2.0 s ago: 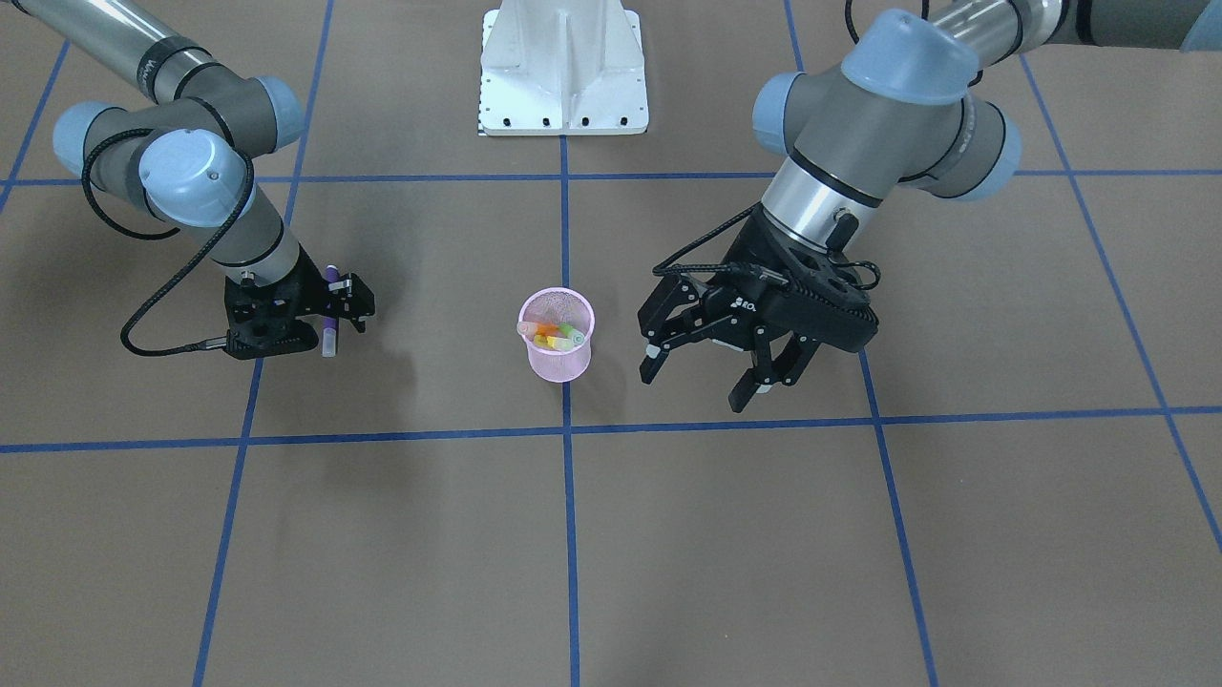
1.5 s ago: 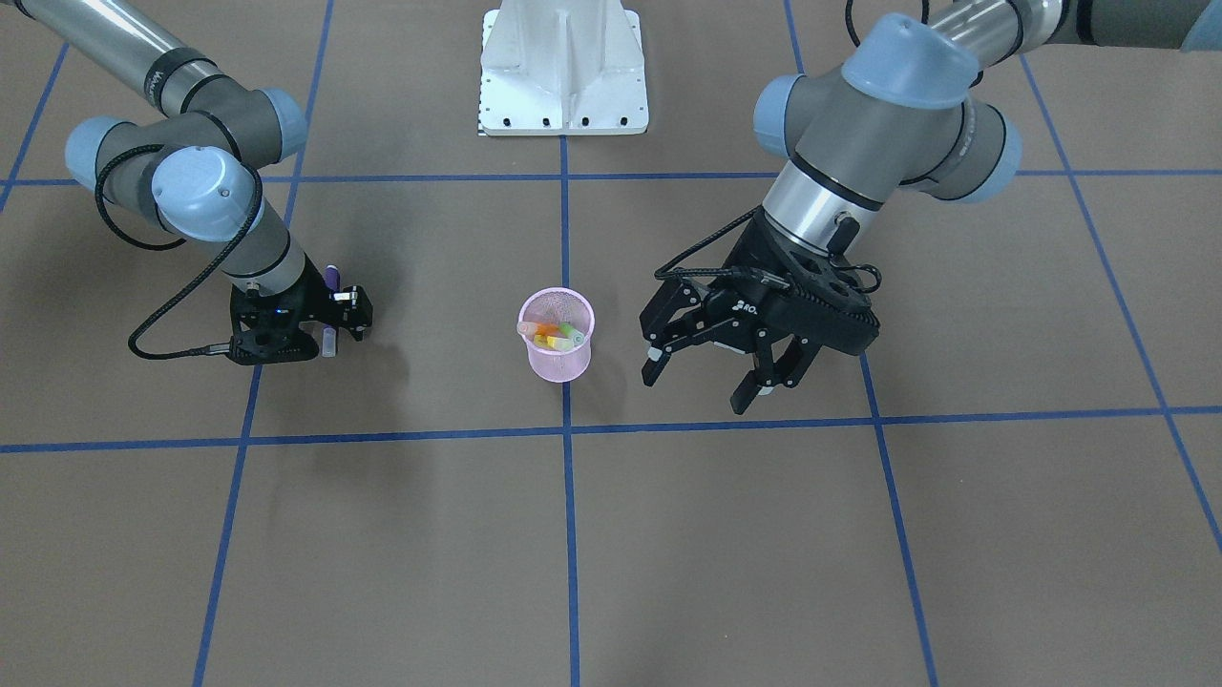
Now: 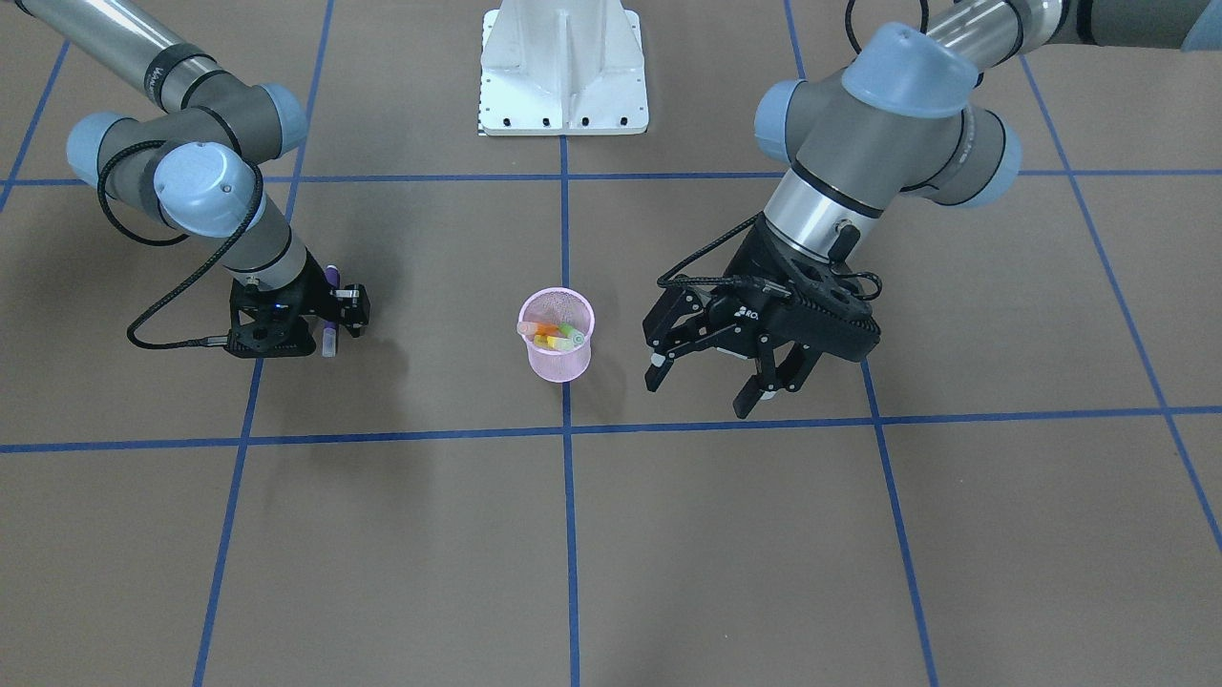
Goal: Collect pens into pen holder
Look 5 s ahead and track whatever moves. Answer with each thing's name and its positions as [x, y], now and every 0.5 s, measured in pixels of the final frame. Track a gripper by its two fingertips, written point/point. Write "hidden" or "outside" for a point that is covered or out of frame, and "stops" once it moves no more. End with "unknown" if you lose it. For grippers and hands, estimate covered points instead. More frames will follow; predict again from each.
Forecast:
purple highlighter pen: [330, 311] [333, 311] [336, 311] [342, 310] [360, 309] [394, 318] [428, 328] [471, 325] [516, 318] [549, 316] [554, 327]
robot's left gripper: [734, 414]/[652, 388] [734, 415]/[653, 390] [733, 415]/[651, 390] [732, 416]/[651, 390] [752, 423]/[668, 397] [822, 440]/[738, 414] [875, 451]/[792, 428] [889, 454]/[807, 433] [902, 454]/[821, 435] [908, 457]/[828, 440] [911, 460]/[831, 443]
robot's right gripper: [357, 334]/[315, 336] [354, 335]/[319, 336] [351, 335]/[324, 336] [349, 332]/[337, 333] [364, 333]/[351, 335] [378, 350]/[364, 354] [425, 348]/[412, 357] [491, 306]/[478, 316] [547, 290]/[534, 300] [568, 305]/[556, 314] [565, 316]/[554, 324]

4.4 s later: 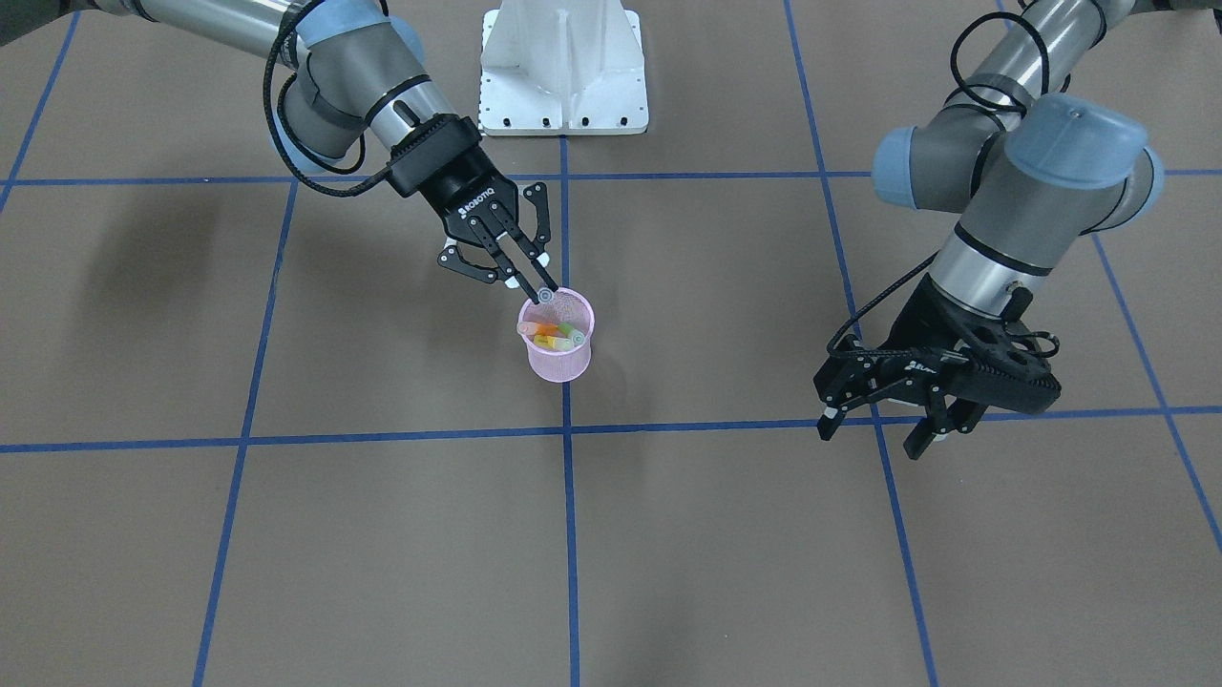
purple highlighter pen: [548, 313] [553, 323] [558, 334] stops
robot's left gripper: [906, 456]/[826, 438] [911, 460]/[831, 442] [912, 461]/[832, 444] [944, 465]/[863, 448] [1073, 456]/[986, 439] [1203, 449]/[1106, 440] outside outside outside outside outside
robot's right gripper: [568, 300]/[555, 309] [566, 315]/[553, 323] [578, 304]/[545, 327] [590, 265]/[521, 312] [492, 290]/[413, 330] [273, 336]/[187, 358] [33, 361]/outside outside outside outside outside

